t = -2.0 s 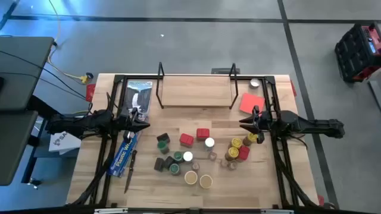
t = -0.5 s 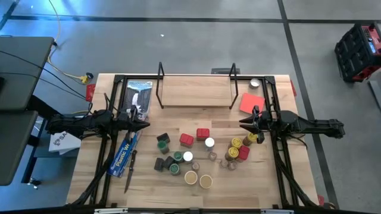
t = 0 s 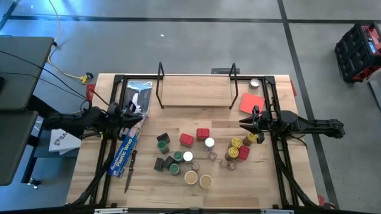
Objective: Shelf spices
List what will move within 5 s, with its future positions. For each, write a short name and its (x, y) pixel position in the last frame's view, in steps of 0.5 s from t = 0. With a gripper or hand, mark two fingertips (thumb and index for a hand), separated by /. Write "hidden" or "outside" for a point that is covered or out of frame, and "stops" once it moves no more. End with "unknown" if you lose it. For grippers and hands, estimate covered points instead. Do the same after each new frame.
robot's left gripper: (144, 119)/(144, 119) (162, 126)/(162, 127) (165, 145)/(167, 152) (166, 148)/(167, 156) (160, 147)/(156, 156) (167, 142)/(159, 152) (168, 144)/(158, 152) (167, 145)/(160, 151) (167, 144)/(158, 149) (167, 145)/(160, 149) (177, 128)/(174, 136)

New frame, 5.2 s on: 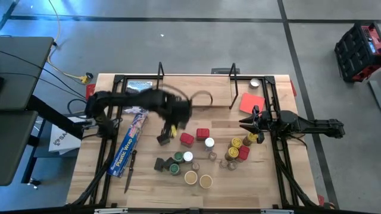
human hand: outside outside (152, 209)/(149, 190) (149, 205)/(147, 184) (149, 204)/(147, 183) (149, 204)/(147, 182) (148, 204)/(146, 181) outside outside outside outside
robot's left gripper: (178, 115)/(176, 123) (175, 85)/(175, 92) (169, 77)/(168, 84) (166, 73)/(165, 80) (166, 72)/(165, 80) (166, 71)/(165, 81) (167, 67)/(166, 77) (169, 64)/(169, 74) (175, 85)/(179, 97) (169, 135)/(174, 146) (174, 145)/(181, 156)

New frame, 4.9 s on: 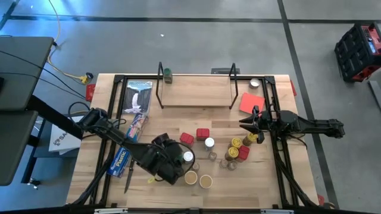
robot's left gripper: (174, 146)/(181, 157) (177, 145)/(183, 158) (178, 148)/(183, 161) (177, 138)/(180, 151) (170, 132)/(174, 145) (165, 138)/(174, 147) (165, 139)/(175, 147) (165, 138)/(175, 147) (167, 139)/(175, 149) (152, 144)/(161, 154) (145, 144)/(152, 156)

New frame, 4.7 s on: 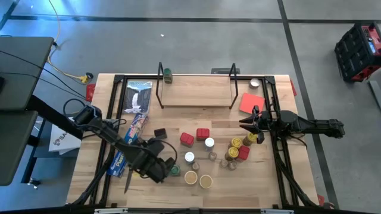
green-capped spice jar: hidden hidden hidden hidden (162, 141) (174, 141) (192, 146) (199, 142) (199, 142) (199, 139) (199, 135)
robot's left gripper: (149, 147)/(158, 157) (144, 140)/(149, 152) (146, 136)/(146, 148) (148, 140)/(148, 149) (152, 142)/(153, 149) (175, 140)/(175, 148) (198, 146)/(195, 155) (206, 143)/(201, 150) stops
robot's right gripper: (239, 125)/(239, 122) (239, 125)/(239, 122) (239, 125)/(239, 122) (239, 125)/(239, 122) (239, 125)/(239, 122) (239, 125)/(239, 121) (243, 120)/(242, 118) (240, 130)/(237, 125) (217, 147)/(210, 132) (202, 150)/(194, 137) (199, 150)/(193, 142)

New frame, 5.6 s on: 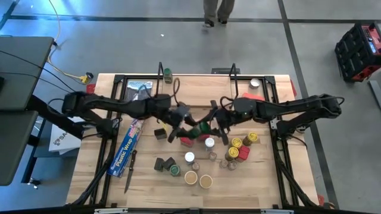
green-capped spice jar: (199, 130) (189, 122) (193, 128) hidden hidden hidden (185, 92) (185, 92) (185, 92) hidden hidden
robot's left gripper: (199, 130)/(195, 138) (186, 118)/(185, 128) (192, 125)/(190, 135) (192, 117)/(191, 127) (168, 97)/(174, 106) (165, 103)/(171, 112) (165, 104)/(171, 113) (166, 104)/(172, 113) (182, 96)/(189, 105) (192, 85)/(197, 94) (184, 77)/(191, 88)
robot's right gripper: (200, 132)/(198, 123) (189, 121)/(188, 113) (193, 129)/(192, 121) (200, 131)/(200, 123) (188, 94)/(191, 89) (178, 88)/(182, 84) (174, 87)/(180, 81) (193, 83)/(197, 72) (227, 103)/(229, 90) (232, 127)/(235, 116) (228, 130)/(232, 120)

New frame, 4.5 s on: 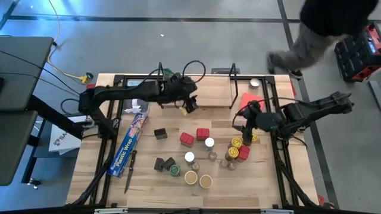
robot's left gripper: (192, 85)/(197, 94) (184, 77)/(191, 88) (182, 80)/(189, 91) (180, 82)/(184, 90) (172, 81)/(175, 89) (166, 80)/(169, 88) (165, 79)/(167, 87) (165, 77)/(167, 87) (165, 73)/(168, 84) (168, 86)/(168, 91) (168, 81)/(168, 81)

